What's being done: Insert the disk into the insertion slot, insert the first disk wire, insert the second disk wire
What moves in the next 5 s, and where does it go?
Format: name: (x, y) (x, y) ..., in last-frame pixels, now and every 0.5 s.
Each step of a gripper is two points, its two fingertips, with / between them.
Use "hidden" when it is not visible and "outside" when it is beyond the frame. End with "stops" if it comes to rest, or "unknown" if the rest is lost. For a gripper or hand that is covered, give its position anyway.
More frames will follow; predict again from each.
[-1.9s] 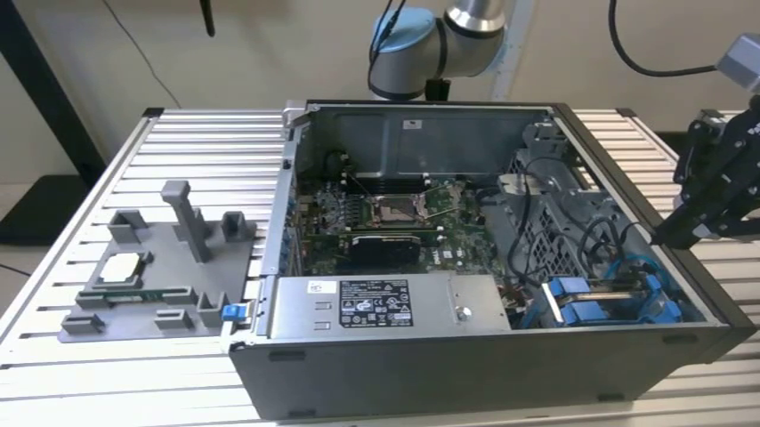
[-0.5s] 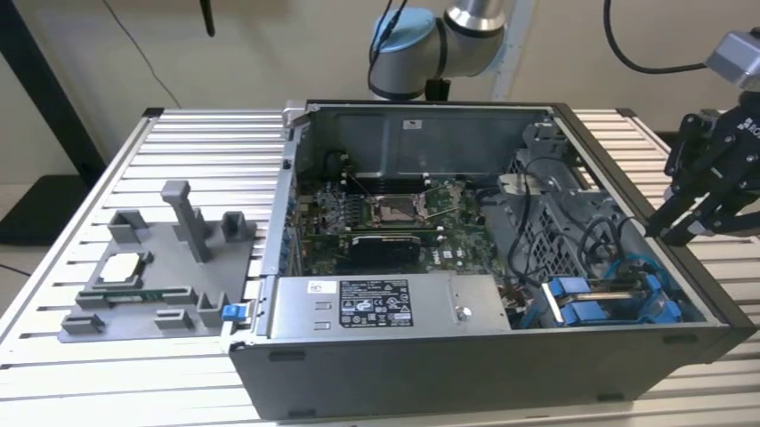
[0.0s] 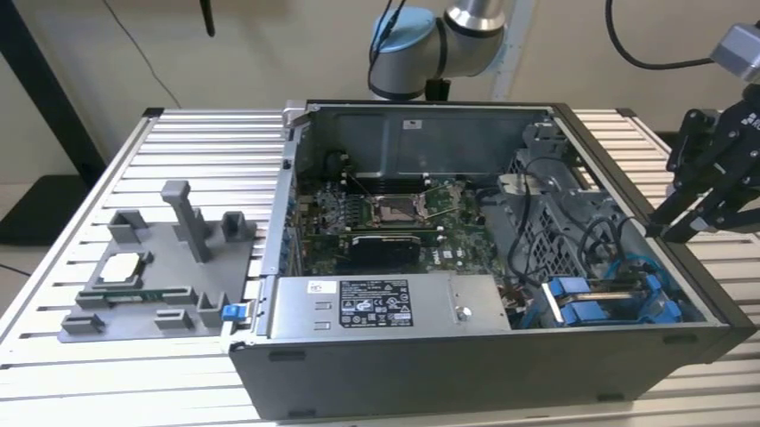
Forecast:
gripper: (654, 190)/(706, 255) (655, 188)/(706, 254) (653, 191)/(703, 257) (652, 193)/(703, 259) (652, 194)/(703, 260) (652, 196)/(702, 261) (651, 195)/(701, 261) (664, 234)/(664, 234) stops

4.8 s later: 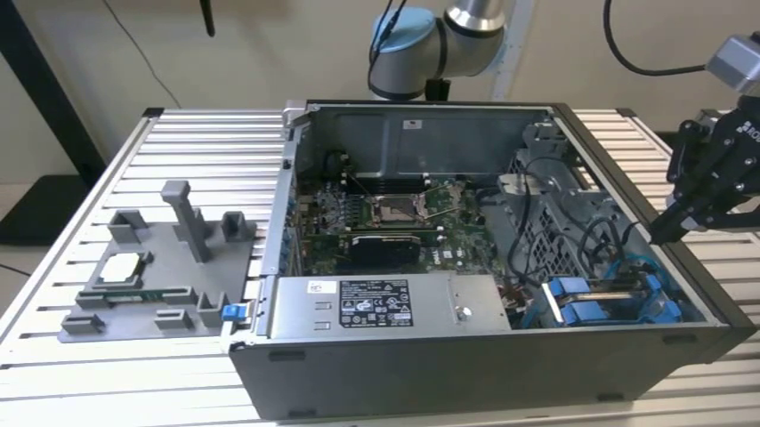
black disk cable with connector: (625, 231) (620, 230) (616, 228) (612, 226) (604, 226) (596, 228) (591, 234) (588, 238) stops
gripper: (665, 233)/(665, 233) (662, 229)/(662, 229) (655, 227)/(655, 227) (645, 226)/(645, 226) (632, 226)/(632, 226) (620, 228)/(620, 228) (612, 234)/(612, 234) (610, 247)/(610, 247) (609, 259)/(609, 259) stops

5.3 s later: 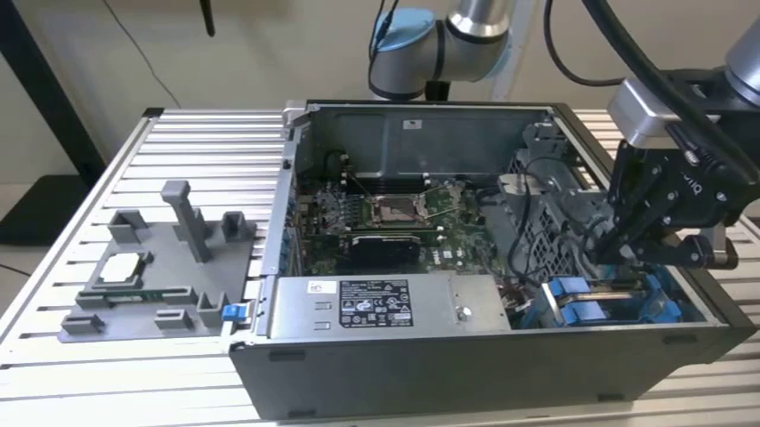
gripper: (610, 256)/(610, 256) (610, 255)/(610, 255) (610, 258)/(610, 258) (611, 260)/(611, 260) (616, 262)/(616, 262) (619, 264)/(619, 264) (620, 267)/(620, 267) (615, 269)/(615, 269) stops

